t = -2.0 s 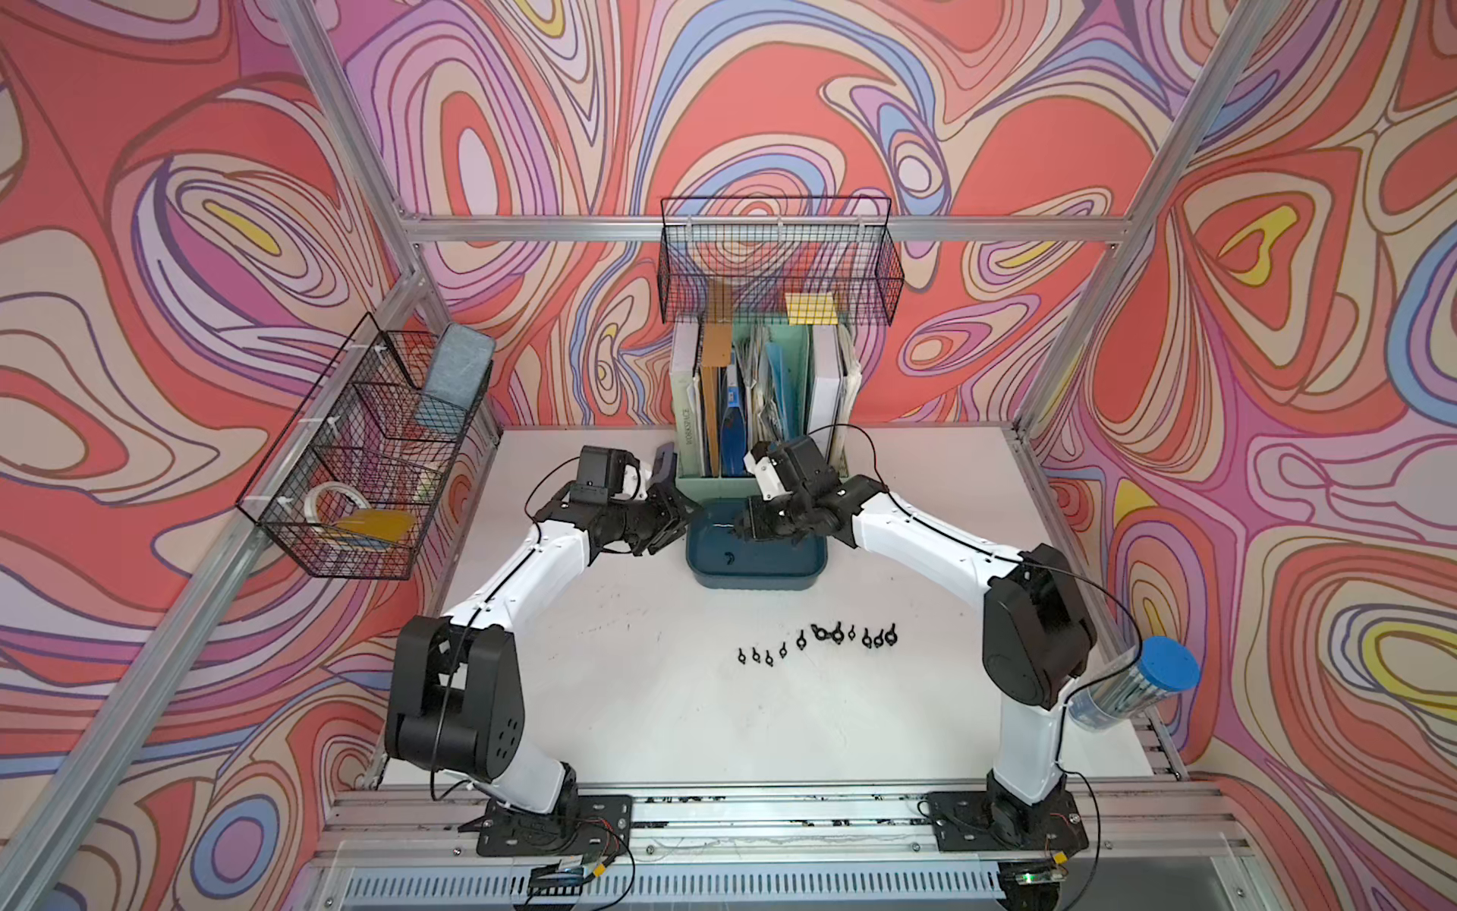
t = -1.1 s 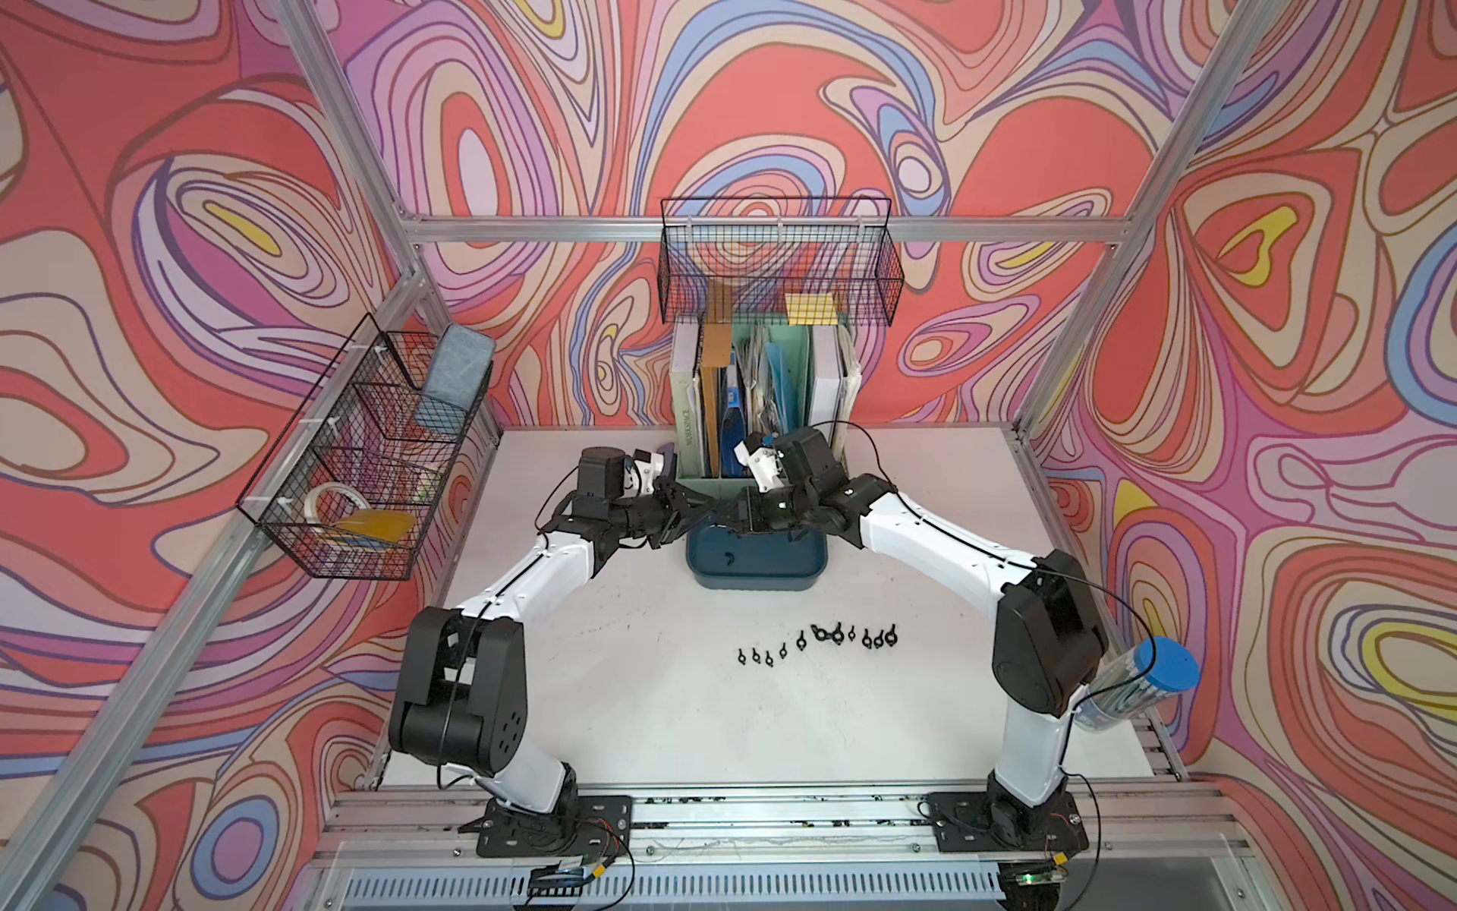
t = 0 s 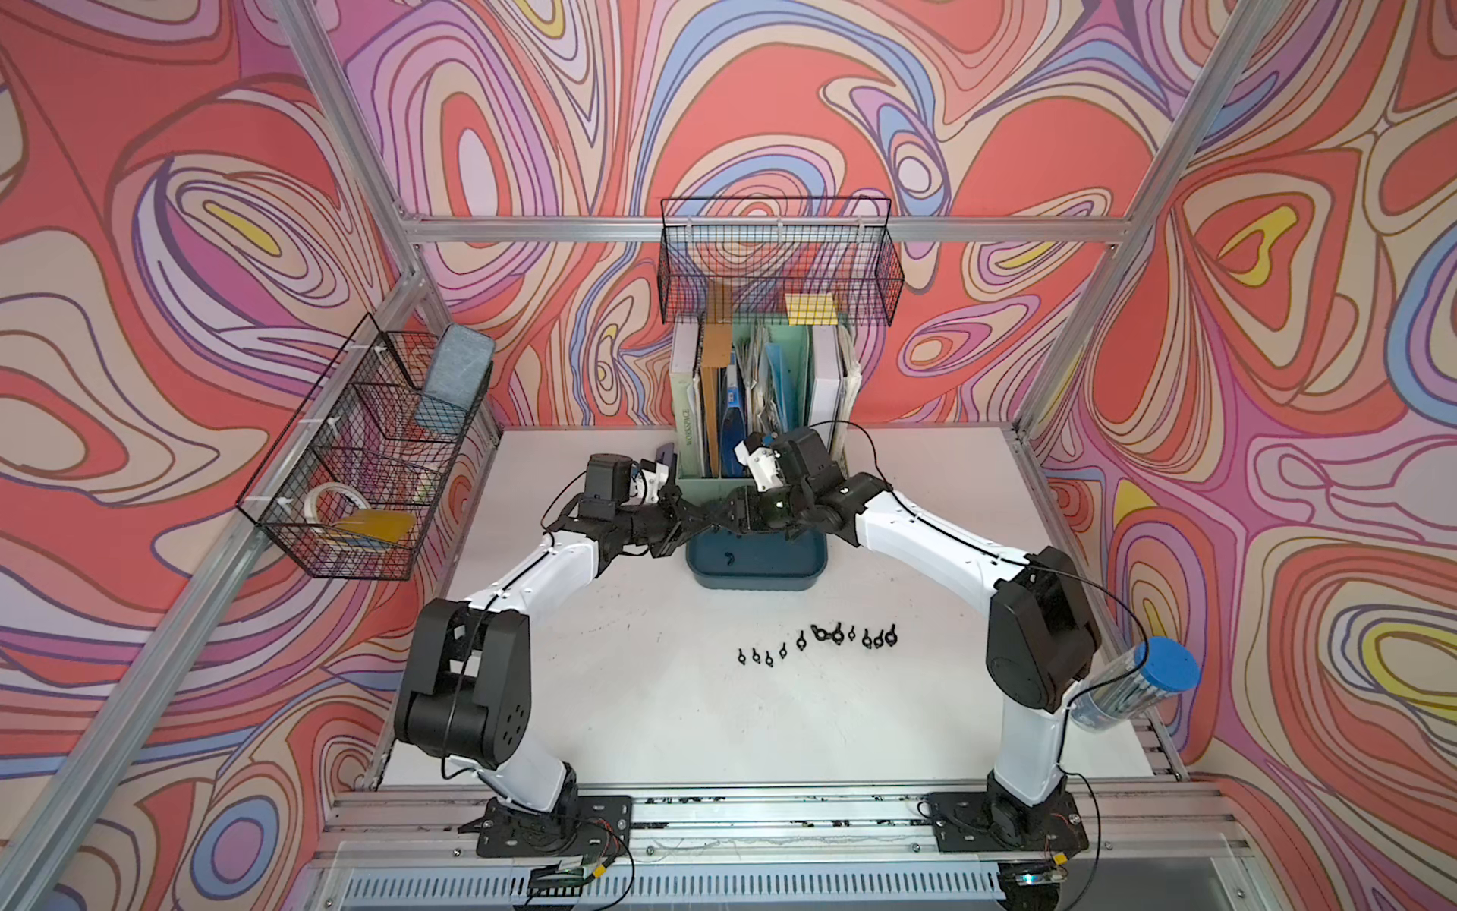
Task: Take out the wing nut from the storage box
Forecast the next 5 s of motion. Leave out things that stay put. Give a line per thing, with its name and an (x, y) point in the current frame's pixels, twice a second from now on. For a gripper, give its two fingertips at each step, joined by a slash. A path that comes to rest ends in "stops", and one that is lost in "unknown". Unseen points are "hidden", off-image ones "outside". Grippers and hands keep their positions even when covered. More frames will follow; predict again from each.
black wing nut: (710, 517) (685, 551) (699, 647) (713, 666) (721, 664) stops
robot's left gripper: (714, 520)/(715, 518) (692, 548)/(693, 547) (702, 636)/(704, 635) (710, 660)/(712, 660) (724, 655)/(726, 655) (716, 641)/(736, 642) (655, 586)/(710, 578) (641, 584)/(696, 572) stops
robot's right gripper: (713, 517)/(729, 518) (734, 521)/(773, 523) (746, 520)/(793, 523) (752, 530)/(800, 533) (751, 532)/(798, 535) (746, 527)/(788, 529) (743, 528)/(756, 527) (734, 535)/(745, 533) stops

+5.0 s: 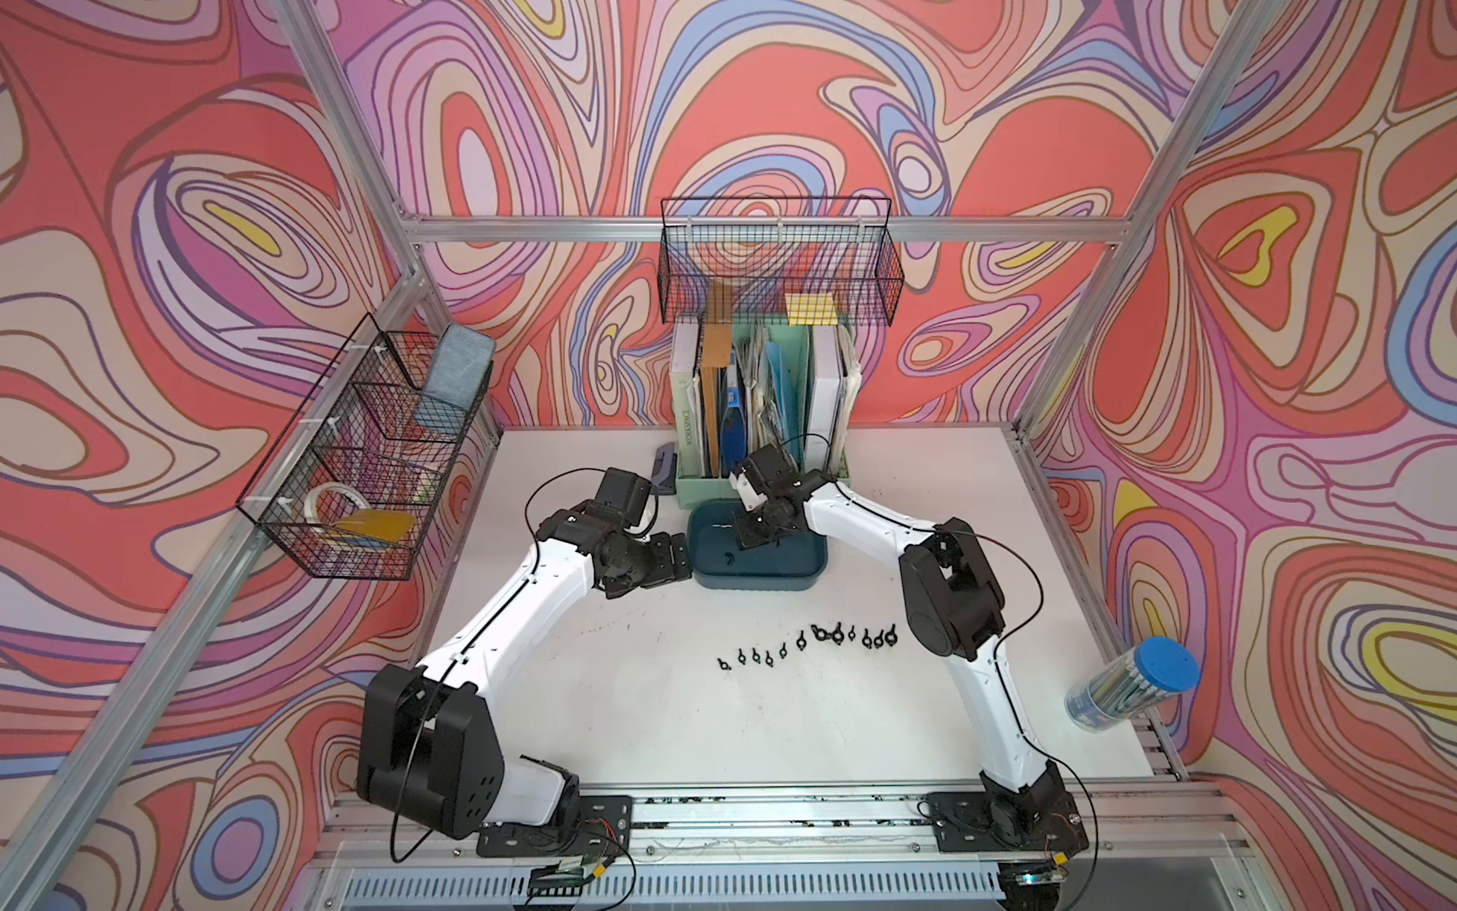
black wing nut: (740, 544) (728, 531) (717, 517) (711, 511) (709, 510) (696, 524) (688, 576) (699, 654) (701, 670) stops
robot's left gripper: (641, 581)/(691, 568) (676, 544)/(702, 526) (700, 513)/(712, 499) (705, 508)/(713, 498) (710, 504)/(712, 502) (704, 517)/(705, 516) (677, 569)/(679, 568) (700, 644)/(702, 644) (705, 662)/(708, 662) (698, 662)/(714, 662) (663, 591)/(718, 587)
robot's right gripper: (740, 536)/(741, 536) (735, 516)/(736, 515) (720, 518)/(721, 518) (714, 514)/(714, 514) (713, 514)/(714, 514) (710, 524)/(740, 522) (730, 519)/(778, 518) (737, 521)/(786, 521) (738, 525)/(788, 525) (747, 524)/(795, 525) (807, 524)/(837, 527)

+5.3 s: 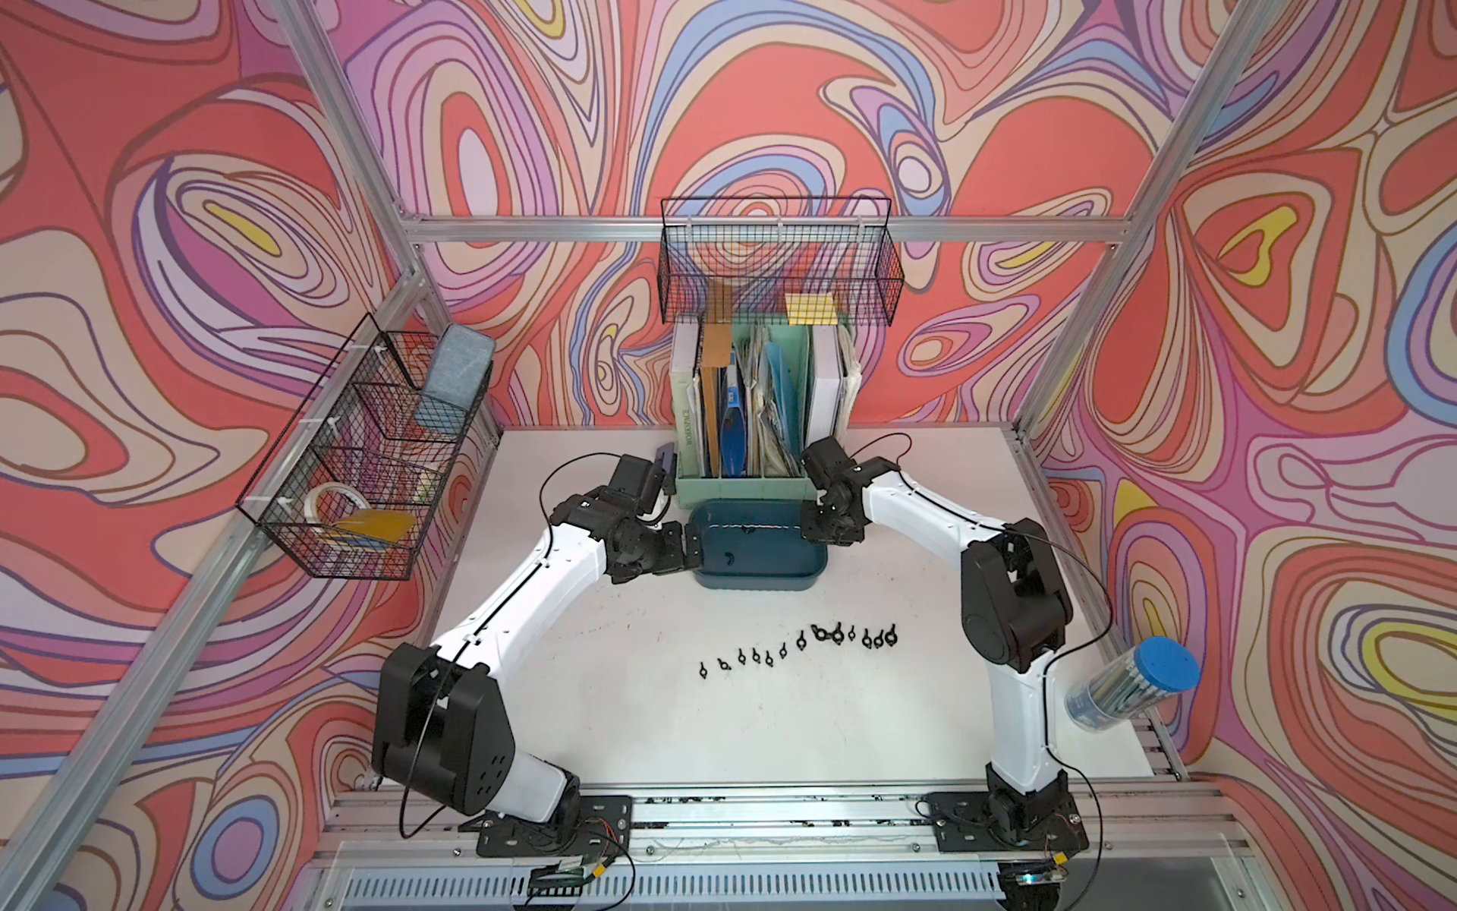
robot's left gripper: (648, 568)/(703, 557) (640, 565)/(694, 552) (634, 558)/(685, 539) (644, 568)/(691, 545) (638, 568)/(685, 541) (639, 565)/(686, 537) (639, 565)/(686, 537) (634, 563)/(682, 536) (629, 570)/(678, 544) stops
robot's right gripper: (812, 536)/(828, 537) (816, 542)/(819, 542) (820, 540)/(823, 541) (812, 572)/(815, 573) (818, 556)/(821, 557) (804, 533)/(821, 534) (802, 509)/(822, 511) (751, 526)/(762, 532) (742, 532)/(748, 539) (740, 520)/(748, 530) (739, 520)/(747, 531)

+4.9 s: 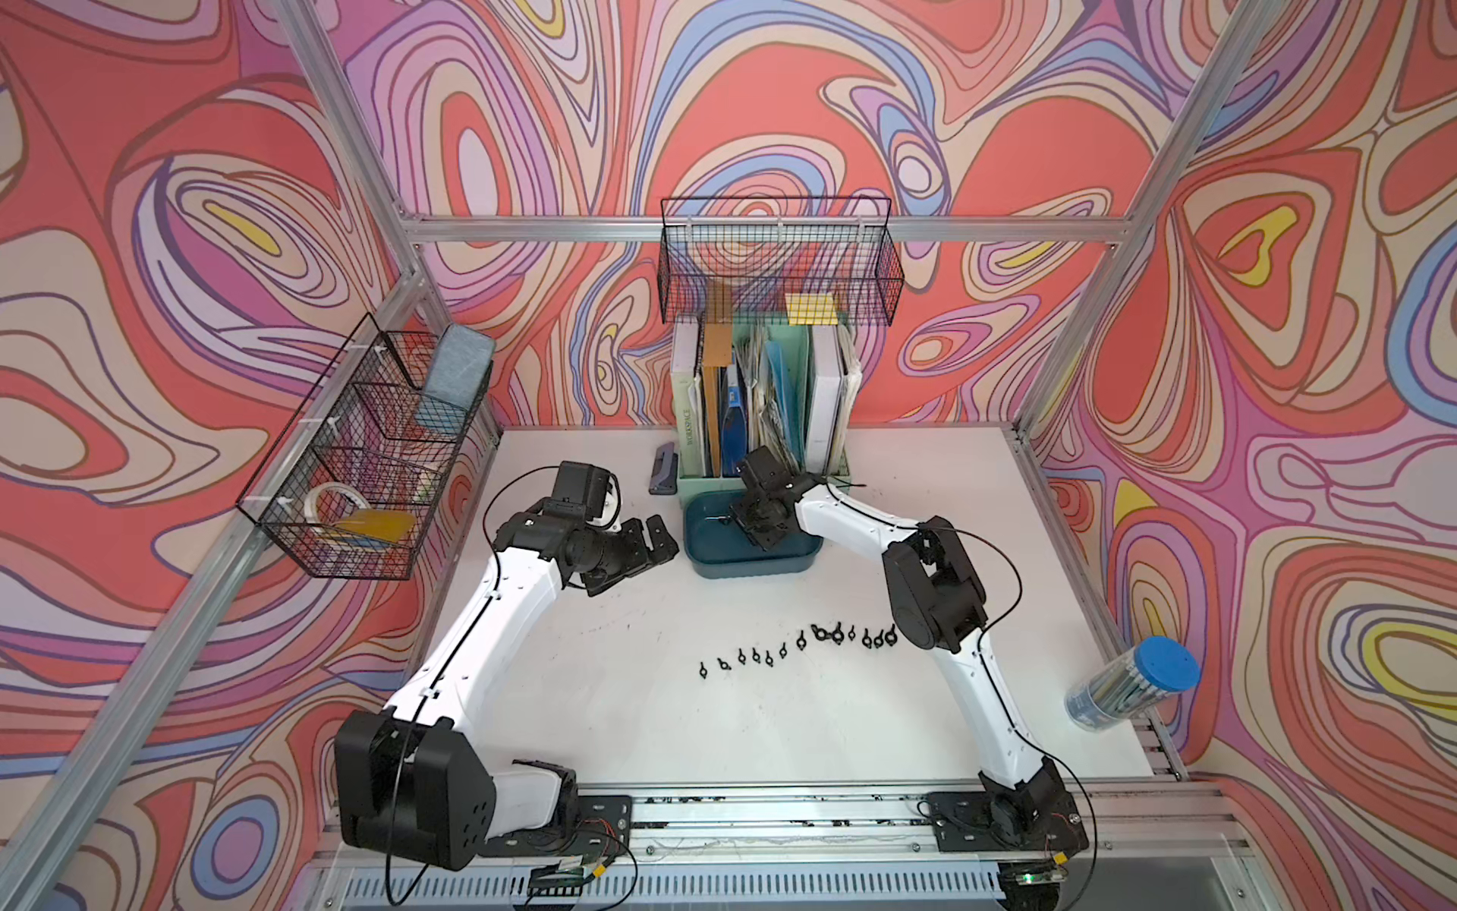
robot's left gripper: (626, 573)/(676, 549) (626, 575)/(676, 550) (626, 577)/(676, 553) (629, 579)/(679, 555) (633, 580)/(681, 556) (666, 556)/(695, 537) (697, 532)/(710, 520) (705, 536)/(716, 528) (712, 533)/(721, 528) stops

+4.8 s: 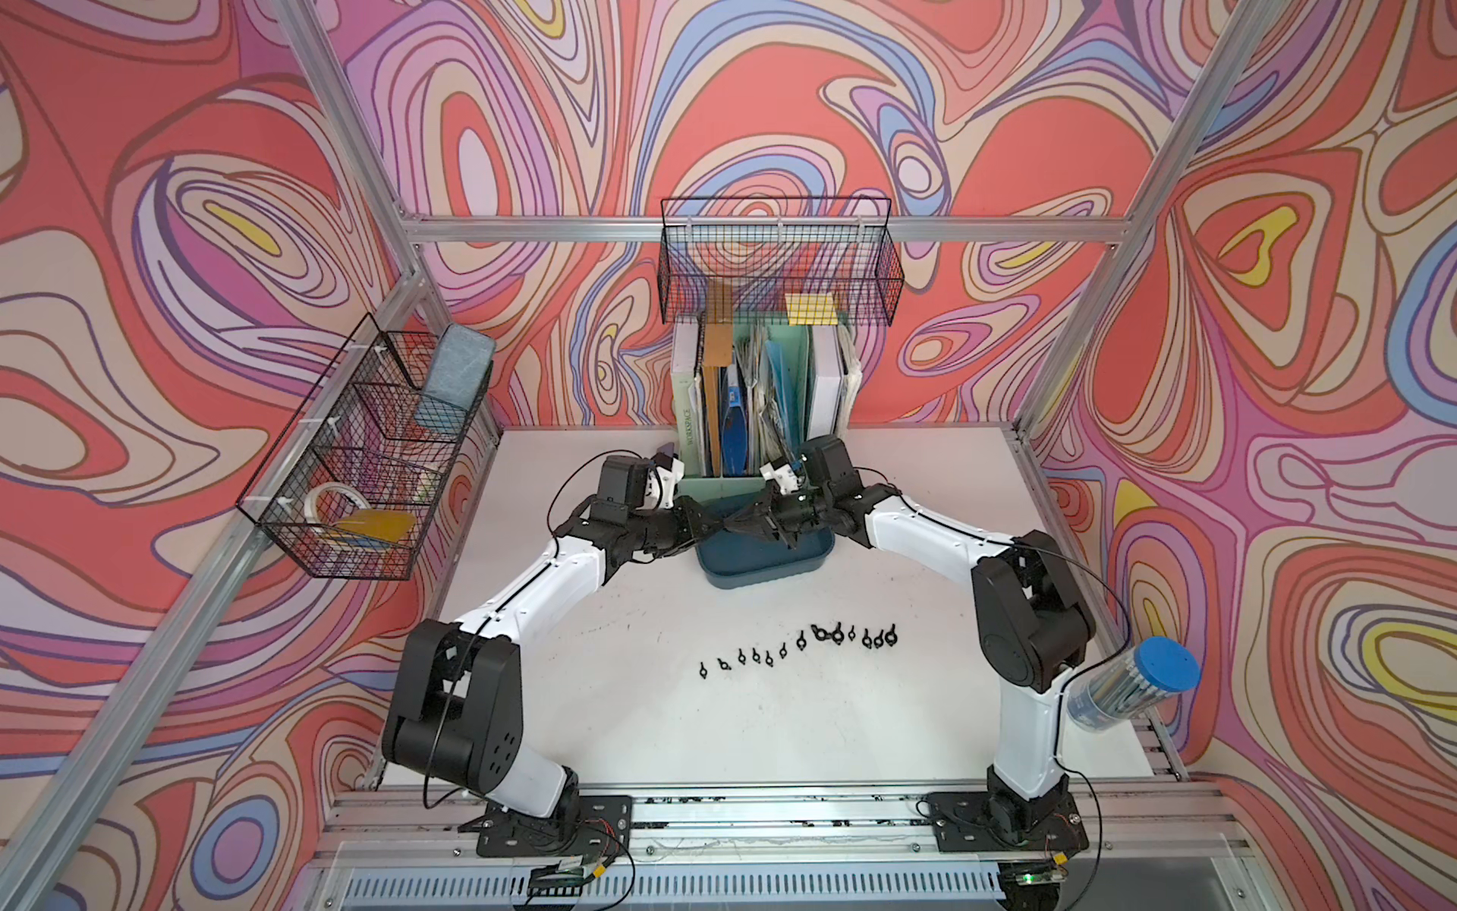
black wing nut: (722, 524) (722, 524) (722, 524) (722, 524) (721, 525) (718, 528) (706, 540) (688, 594) (684, 662) stops
robot's left gripper: (717, 528)/(724, 524) (717, 530)/(724, 527) (717, 530)/(724, 526) (718, 531)/(725, 528) (719, 531)/(723, 528) (719, 530)/(720, 529) (710, 536)/(711, 536) (682, 590)/(684, 590) (686, 652)/(687, 652) (683, 663)/(685, 663) (681, 664)/(690, 665)
robot's right gripper: (727, 525)/(728, 525) (726, 524)/(726, 524) (726, 525)/(726, 526) (725, 530)/(725, 530) (724, 530)/(725, 531) (723, 528)/(727, 534) (739, 526)/(760, 549) (739, 509)/(773, 535) stops

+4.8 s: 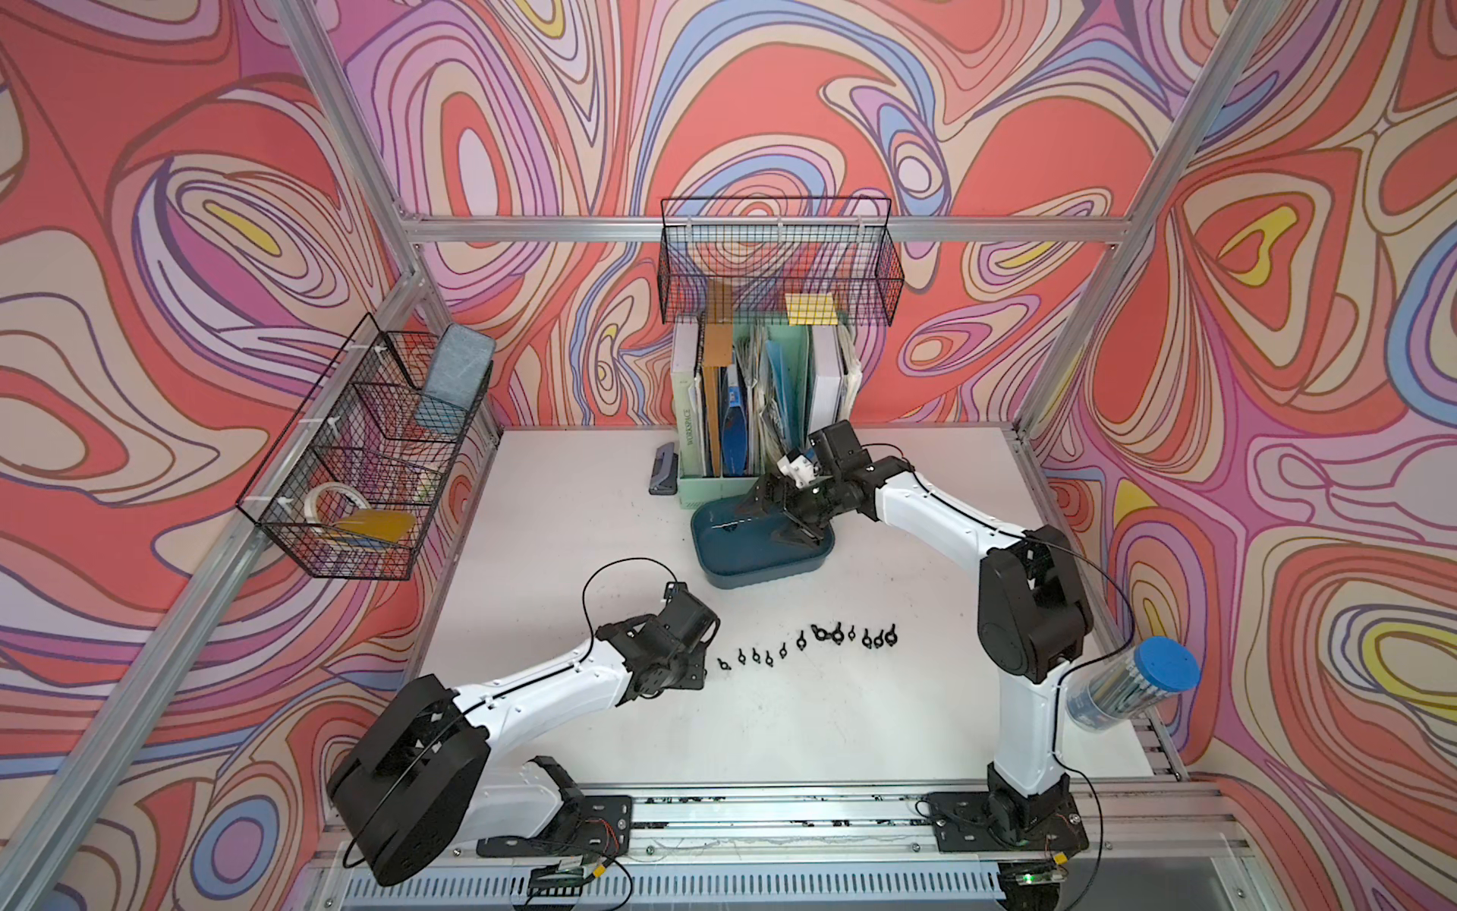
robot's left gripper: (682, 664)/(687, 664) (670, 661)/(694, 663) (647, 588)/(697, 583) (628, 575)/(687, 571) (613, 574)/(674, 568) (611, 576)/(672, 571) (611, 584)/(672, 579) stops
robot's right gripper: (737, 512)/(771, 537) (737, 512)/(772, 537) (727, 510)/(764, 530) (727, 539)/(741, 549) (730, 530)/(739, 539) (726, 525)/(733, 532) (724, 514)/(729, 522) (733, 510)/(737, 518) (729, 509)/(735, 519) stops

